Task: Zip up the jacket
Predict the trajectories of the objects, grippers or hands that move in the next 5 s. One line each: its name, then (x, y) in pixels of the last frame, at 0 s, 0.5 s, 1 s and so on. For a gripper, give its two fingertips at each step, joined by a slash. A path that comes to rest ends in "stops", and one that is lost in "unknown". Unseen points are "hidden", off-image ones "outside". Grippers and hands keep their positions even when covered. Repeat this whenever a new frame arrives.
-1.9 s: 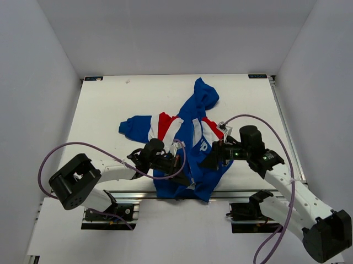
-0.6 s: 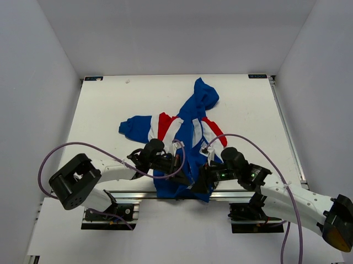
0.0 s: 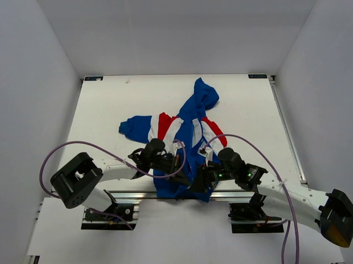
robot's right gripper: (189, 190)/(194, 184) (192, 186)/(192, 186) (192, 185)/(192, 185) (190, 179)/(190, 179) (191, 181)/(195, 177) (191, 181)/(196, 177) (192, 179)/(195, 177) (194, 176)/(195, 174) (194, 175)/(194, 175) (193, 167)/(193, 167) (192, 170)/(192, 170)

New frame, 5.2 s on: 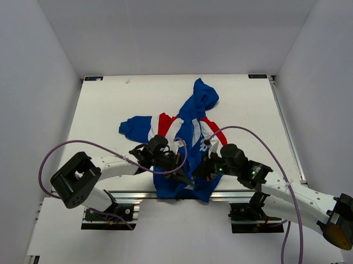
robot's left gripper: (189, 183)/(189, 183) (189, 183)/(189, 183) (189, 183)/(189, 183) (191, 180)/(191, 180) (185, 168)/(197, 171) (176, 151)/(189, 163) (177, 146)/(190, 160) (182, 145)/(190, 155) (187, 153)/(189, 155) (188, 152)/(191, 157) (189, 154)/(189, 154)
robot's right gripper: (192, 173)/(192, 173) (192, 175)/(193, 174) (193, 175)/(193, 175) (193, 166)/(193, 166) (191, 157)/(191, 157) (191, 151)/(191, 151) (194, 142)/(194, 142) (193, 144)/(193, 144) stops

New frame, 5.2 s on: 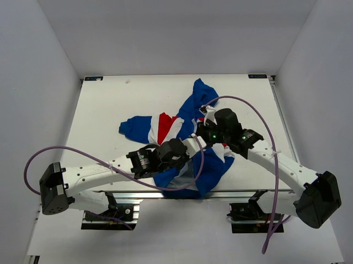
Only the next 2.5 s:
robot's left gripper: (187, 154)/(187, 154) (188, 154)/(188, 154) (183, 161)/(183, 161) (182, 180)/(182, 180) (170, 187)/(181, 201) (137, 137)/(155, 132)
robot's right gripper: (190, 144)/(190, 144) (192, 137)/(192, 137) (193, 103)/(193, 103) (200, 72)/(200, 72) (192, 86)/(205, 83) (225, 89)/(240, 93)

